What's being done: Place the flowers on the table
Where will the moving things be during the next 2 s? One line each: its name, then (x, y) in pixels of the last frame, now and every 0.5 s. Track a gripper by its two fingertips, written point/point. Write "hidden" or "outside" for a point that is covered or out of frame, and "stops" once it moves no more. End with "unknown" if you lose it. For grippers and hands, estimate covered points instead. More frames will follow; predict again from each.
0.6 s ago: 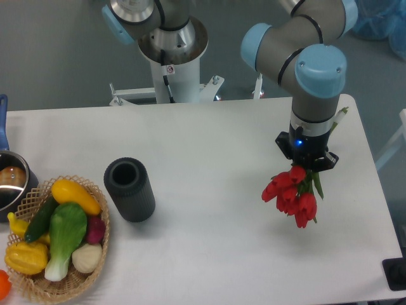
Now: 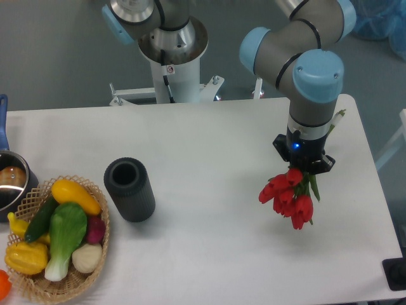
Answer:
red tulip bouquet: (297, 185) (283, 199) (269, 213) (256, 215) (251, 211)
gripper: (301, 172)/(301, 172) (297, 178)/(297, 178) (286, 191)/(283, 189) (301, 204)/(267, 187) (326, 194)/(290, 180)

